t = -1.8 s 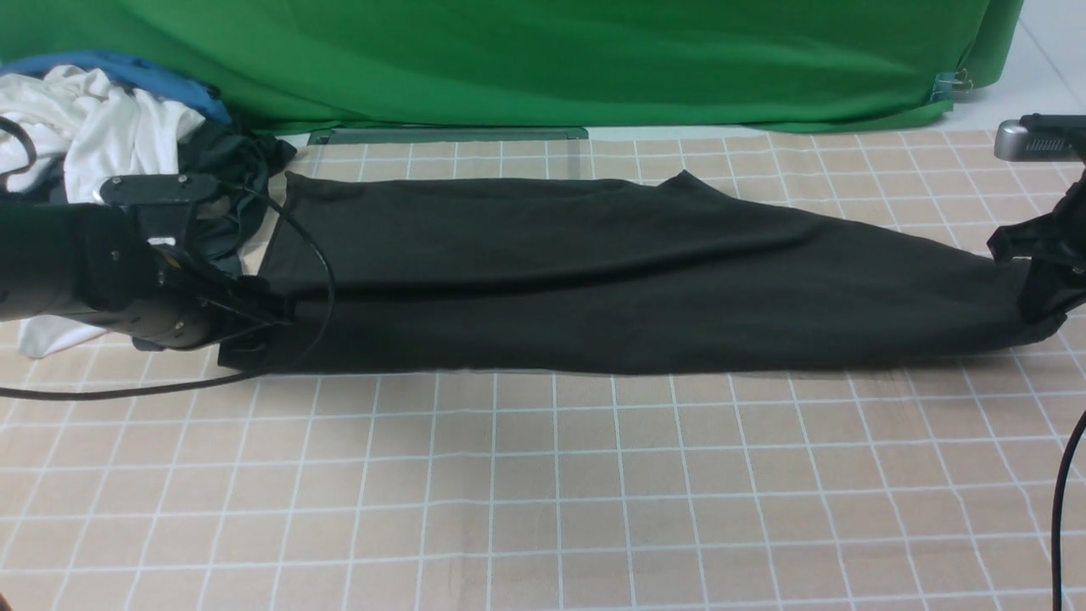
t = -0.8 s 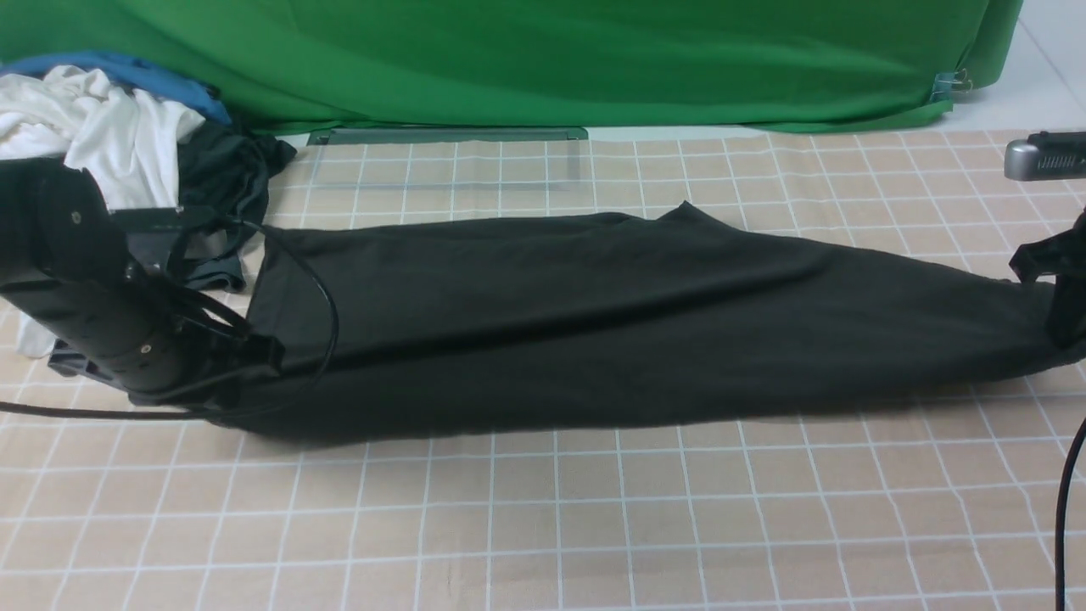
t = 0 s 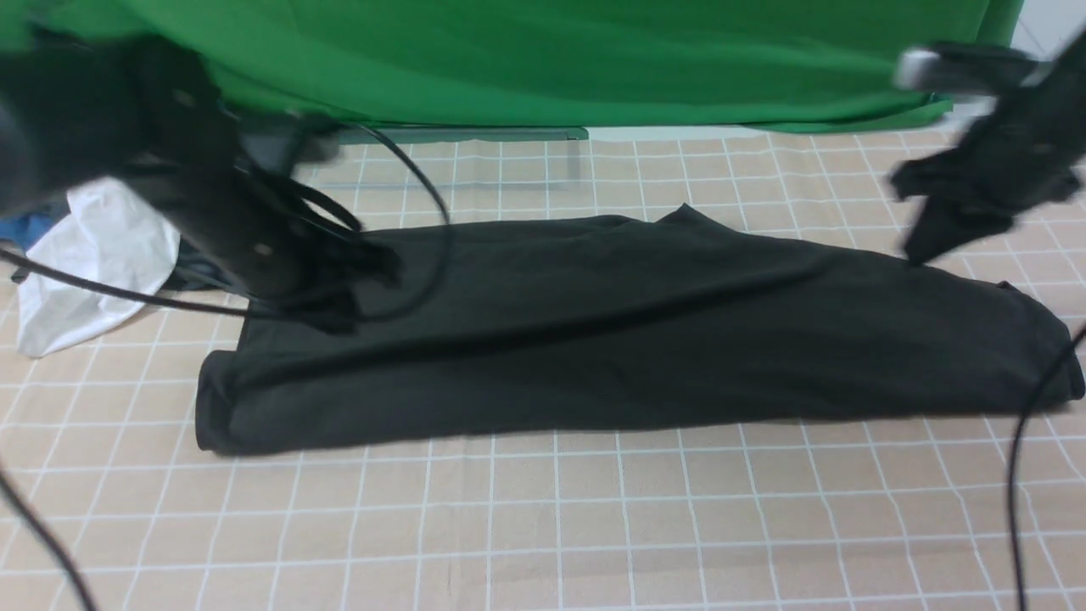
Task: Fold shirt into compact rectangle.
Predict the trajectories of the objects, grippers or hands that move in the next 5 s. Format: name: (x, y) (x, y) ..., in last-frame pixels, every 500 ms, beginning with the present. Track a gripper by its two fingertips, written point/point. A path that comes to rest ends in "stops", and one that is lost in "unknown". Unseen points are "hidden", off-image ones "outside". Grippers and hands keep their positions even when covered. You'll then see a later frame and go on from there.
dark gray shirt: (621, 333) (617, 333) (616, 333) (616, 333) (617, 332) (619, 331) (617, 320) (600, 315) (543, 333) stops
robot's left gripper: (339, 318)/(344, 318) (390, 360)/(392, 360) (344, 287)/(346, 286) (309, 228)/(312, 228) (269, 408)/(272, 407) (250, 415)/(253, 415) (250, 424)/(253, 424) (254, 406)/(257, 406) (226, 397)/(229, 397) (216, 395)/(219, 394) (326, 292)/(328, 291)
robot's right gripper: (911, 257)/(916, 257) (713, 314)/(716, 313) (716, 271)/(723, 269) (947, 229)/(963, 227) (984, 322)/(1065, 331) (989, 340)/(1002, 340) (1071, 206)/outside (615, 138)/(628, 138) (404, 269)/(419, 267) (409, 248)/(466, 227) (592, 263)/(596, 260)

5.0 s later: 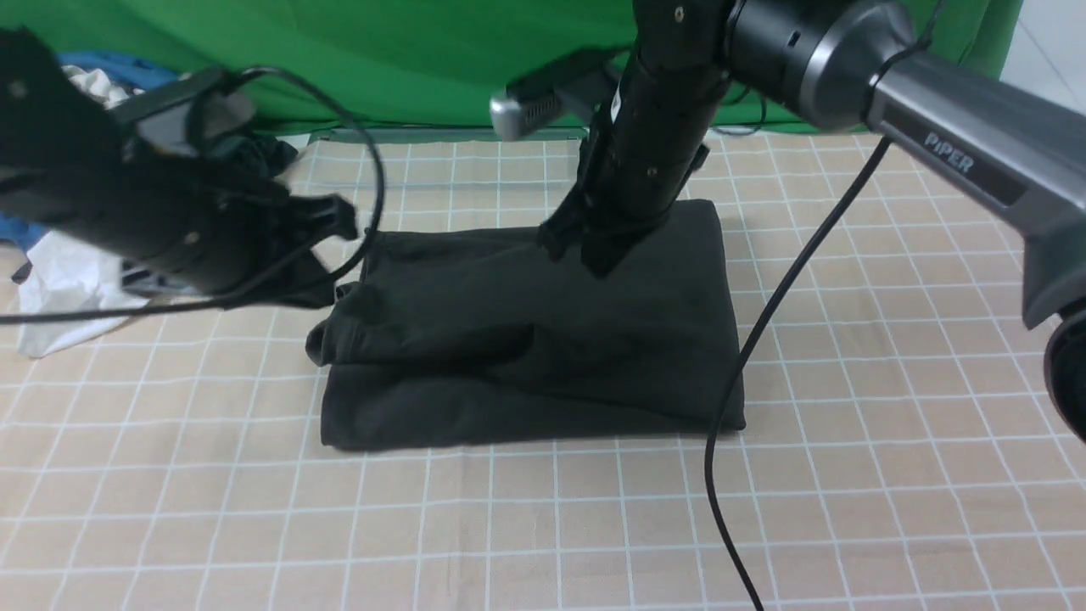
robot's left gripper: (326, 292)/(328, 291) (398, 376)/(400, 375) (342, 358)/(345, 357) (383, 381)/(385, 381) (289, 297)/(291, 297) (18, 278)/(22, 278) outside outside outside outside (49, 518)/(53, 518)
robot's right gripper: (592, 263)/(596, 260) (595, 371)/(598, 369) (603, 357)/(606, 355) (606, 388)/(610, 386) (660, 307)/(664, 306) outside outside outside outside stops

